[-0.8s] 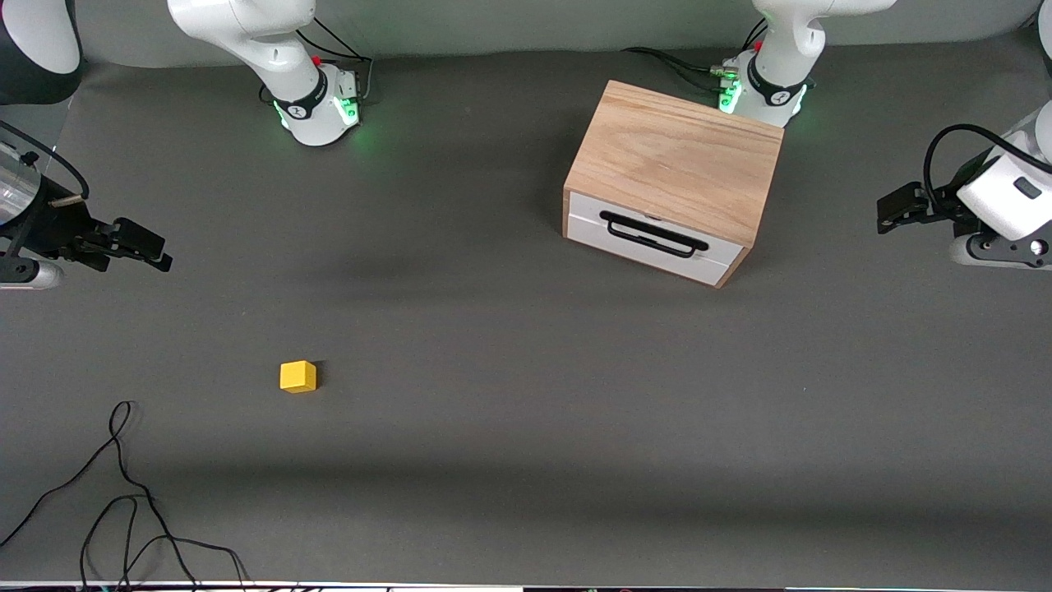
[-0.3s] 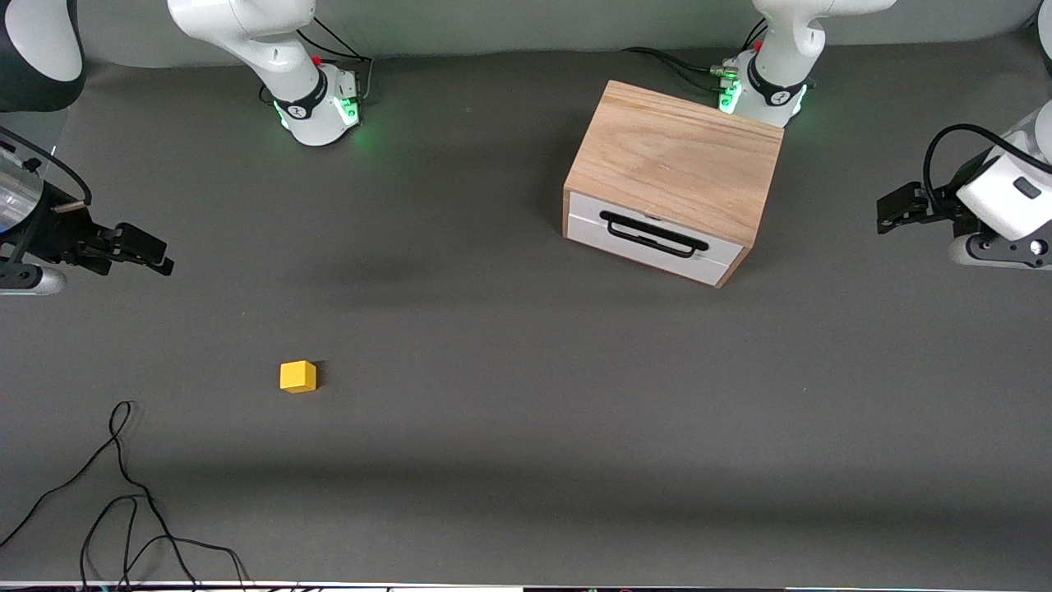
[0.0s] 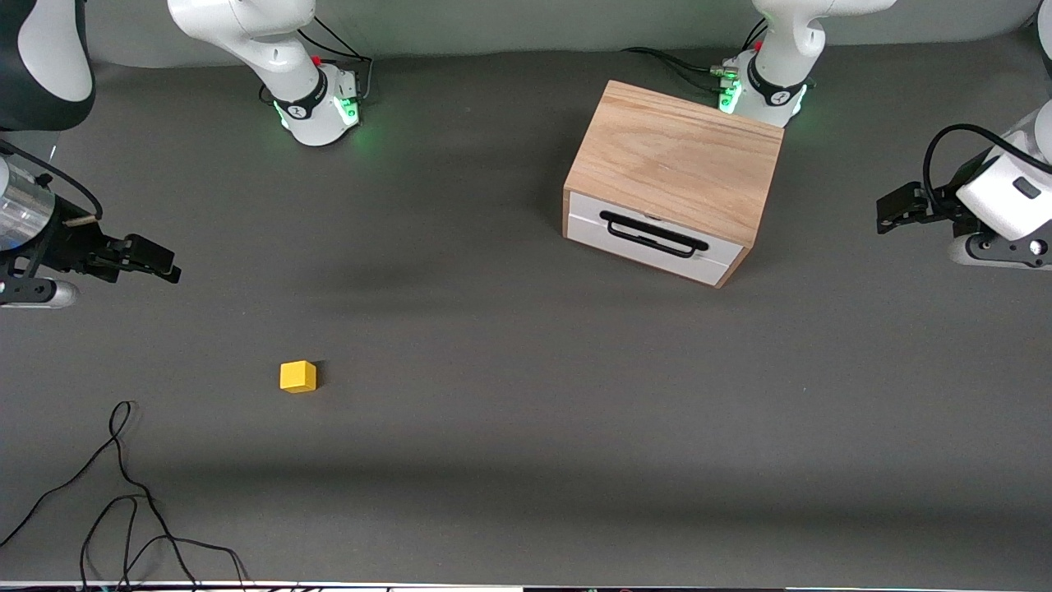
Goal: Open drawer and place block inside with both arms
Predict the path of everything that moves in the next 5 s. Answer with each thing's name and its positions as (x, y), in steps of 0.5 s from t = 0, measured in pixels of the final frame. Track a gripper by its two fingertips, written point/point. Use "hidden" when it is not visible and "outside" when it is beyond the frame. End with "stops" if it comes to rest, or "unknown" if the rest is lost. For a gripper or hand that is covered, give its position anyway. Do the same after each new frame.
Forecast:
white-fronted wooden drawer with black handle: (657, 224) (657, 224) (657, 224) (657, 224) (657, 224) (657, 224) (657, 224) (657, 224) (657, 224) (655, 229) (649, 246)
robot's left gripper: (883, 227)/(953, 231) (860, 224)/(927, 219) (758, 214)/(816, 188) (660, 208)/(698, 163) (640, 216)/(666, 166) (641, 248)/(662, 201) (643, 272)/(660, 227) (639, 278)/(655, 234) (636, 283)/(652, 240) (632, 299)/(649, 256) (623, 327)/(640, 283)
robot's right gripper: (119, 276)/(176, 277) (128, 294)/(184, 295) (161, 314)/(215, 314) (191, 319)/(244, 317) (215, 332)/(264, 330) (243, 347)/(289, 345) (263, 368)/(306, 366) (265, 374)/(308, 372) (267, 376)/(307, 374) stops

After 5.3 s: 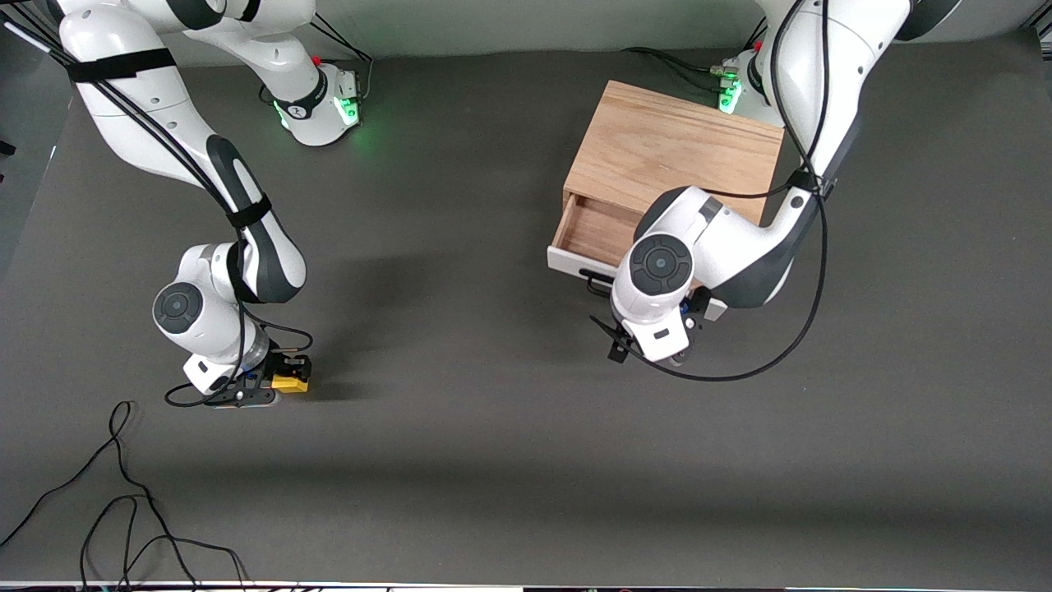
yellow block: (291, 377) (289, 378) (268, 369) (267, 351) (389, 297) (546, 243) hidden hidden hidden hidden hidden
robot's left gripper: (619, 347)/(636, 303) (609, 377)/(626, 332) (632, 407)/(651, 360) (762, 388)/(795, 341) (857, 320)/(909, 285) (896, 265)/(960, 248) (888, 244)/(956, 234) (914, 228)/(983, 229) (909, 229)/(978, 231) (893, 229)/(962, 233) (895, 227)/(965, 231)
robot's right gripper: (278, 379)/(304, 378) (278, 380)/(302, 379) (254, 372)/(281, 371) (251, 352)/(282, 351) (372, 294)/(406, 298) (539, 239)/(572, 244) (593, 235)/(622, 239) (603, 239)/(630, 245) (601, 243)/(627, 249) (605, 240)/(632, 246) (600, 237)/(642, 248)

